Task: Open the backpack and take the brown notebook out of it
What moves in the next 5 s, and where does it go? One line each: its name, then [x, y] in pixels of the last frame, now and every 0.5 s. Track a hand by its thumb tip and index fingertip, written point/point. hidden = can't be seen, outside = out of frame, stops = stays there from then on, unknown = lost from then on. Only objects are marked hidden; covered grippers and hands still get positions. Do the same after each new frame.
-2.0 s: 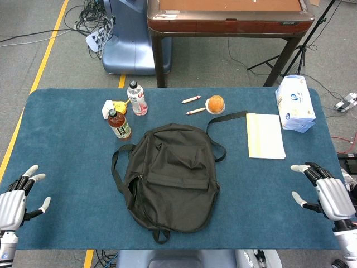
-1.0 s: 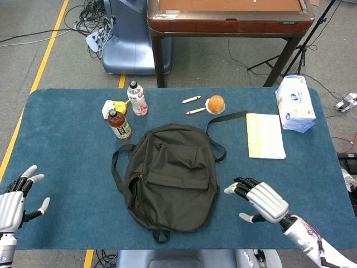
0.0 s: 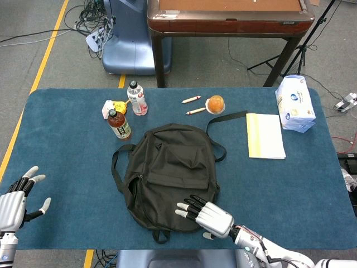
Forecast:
left robot hand: [50, 199]/[45, 176] [48, 199]/[44, 177] [46, 199]/[43, 178] [46, 200]/[42, 178] [46, 200]/[43, 179] [48, 200]/[44, 179] [55, 191]/[54, 172] [82, 193]/[81, 185] [114, 207]/[116, 199] [133, 210]/[142, 199] [141, 207]/[158, 192]
right robot hand: [204, 234]/[176, 212] [196, 233]/[169, 210] [190, 226]/[164, 200] [186, 218]/[165, 191] [185, 216]/[167, 190] [183, 205]/[173, 194] [183, 187]/[177, 179] [185, 167]/[182, 159] [185, 159]/[182, 152] [184, 156]/[181, 149] [184, 152]/[180, 145]

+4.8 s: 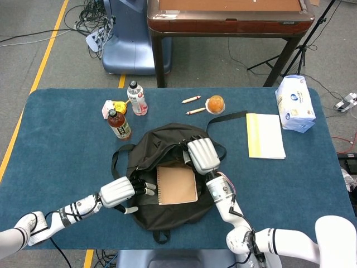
brown spiral notebook: [177, 183] [177, 183] [177, 183] [177, 183] [179, 183] [182, 181] [184, 181] [180, 182] [175, 183] [162, 183] [144, 182]
left robot hand: [138, 208]/[154, 194] [146, 205]/[164, 190] [151, 202]/[171, 189] [157, 200]/[177, 187] [162, 200]/[181, 186] [166, 199]/[181, 186] [170, 195]/[179, 188] [165, 193]/[173, 190] [161, 192]/[168, 190] [151, 185]/[157, 185] [132, 176]/[141, 177]
right robot hand: [185, 152]/[181, 145] [182, 151]/[179, 144] [184, 151]/[180, 144] [185, 151]/[182, 144] [186, 151]/[182, 144] [185, 151]/[182, 143] [185, 150]/[181, 143] [187, 146]/[185, 138] [189, 141]/[190, 134] [191, 139]/[193, 133] [192, 140]/[194, 134]

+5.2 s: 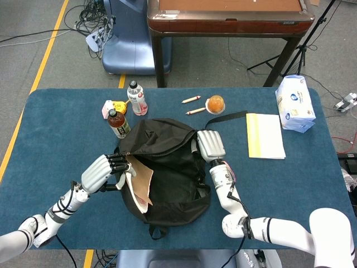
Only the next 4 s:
black backpack: [165, 172] [164, 178] [161, 173] [158, 177] [158, 178] stops
brown spiral notebook: [138, 181] [144, 187] [125, 176] [123, 169] [115, 158] [118, 155] [128, 161] [131, 177] [131, 181]
left robot hand: [125, 174]/[134, 175] [127, 175]/[137, 180] [110, 158]/[122, 159] [105, 151]/[117, 157] [96, 140]/[108, 144] [108, 143]/[116, 138] [127, 163]/[130, 144] [112, 173]/[110, 141] [73, 176]/[67, 145]
right robot hand: [193, 141]/[195, 134] [185, 150]/[184, 142] [185, 155]/[182, 147] [177, 161]/[175, 153] [172, 196]/[157, 170] [190, 203]/[172, 167] [219, 186]/[208, 146] [246, 178]/[242, 137] [270, 176]/[267, 148]

